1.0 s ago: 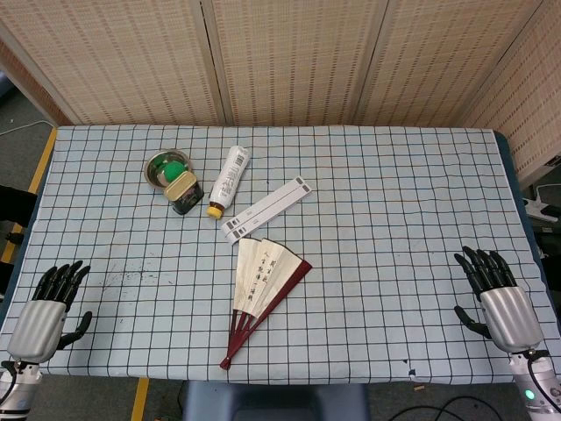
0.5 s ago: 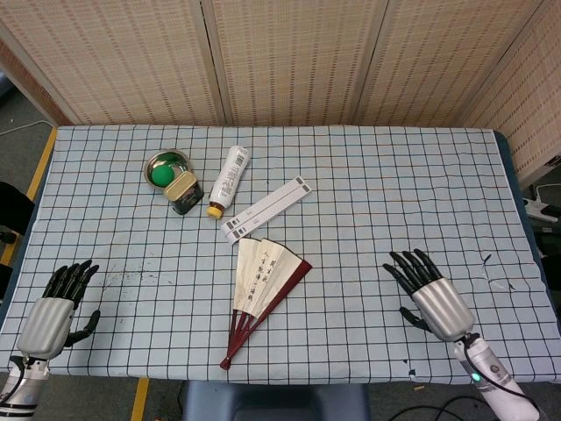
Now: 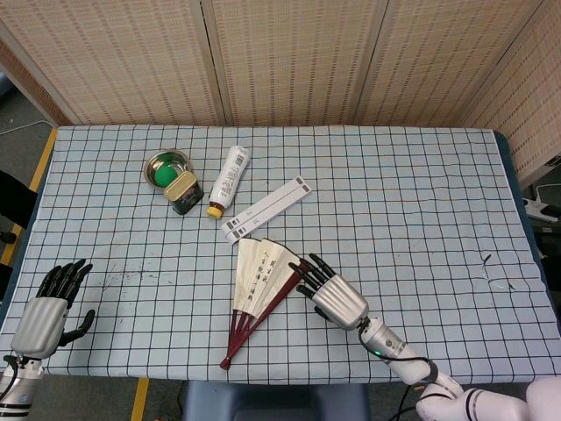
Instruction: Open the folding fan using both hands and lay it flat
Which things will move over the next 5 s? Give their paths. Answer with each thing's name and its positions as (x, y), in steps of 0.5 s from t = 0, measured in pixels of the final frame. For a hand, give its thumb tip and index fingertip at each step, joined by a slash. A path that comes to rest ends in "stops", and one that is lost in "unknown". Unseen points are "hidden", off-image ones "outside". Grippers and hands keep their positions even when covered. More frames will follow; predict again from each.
folding paper fan with red ribs: (260, 289) (260, 289) (260, 290) (261, 284) (237, 281) (219, 281) (213, 284) (213, 283) (223, 271) (238, 269) (256, 271)
left robot hand: (92, 310)/(91, 265) (89, 310)/(89, 264) (88, 313)/(88, 267) (82, 304)/(91, 266) (138, 302)/(136, 261) (158, 289)/(181, 239) (181, 283)/(201, 244) (189, 282)/(202, 269) (166, 277)/(176, 256) (161, 277)/(167, 259) (166, 283)/(173, 257)
right robot hand: (316, 308)/(296, 288) (281, 304)/(265, 287) (268, 309)/(255, 291) (266, 303)/(254, 285) (250, 301)/(238, 273) (233, 299)/(227, 273) (227, 299)/(223, 275) (230, 295)/(227, 273) (248, 289)/(245, 269) (270, 292)/(265, 272) (296, 301)/(282, 279)

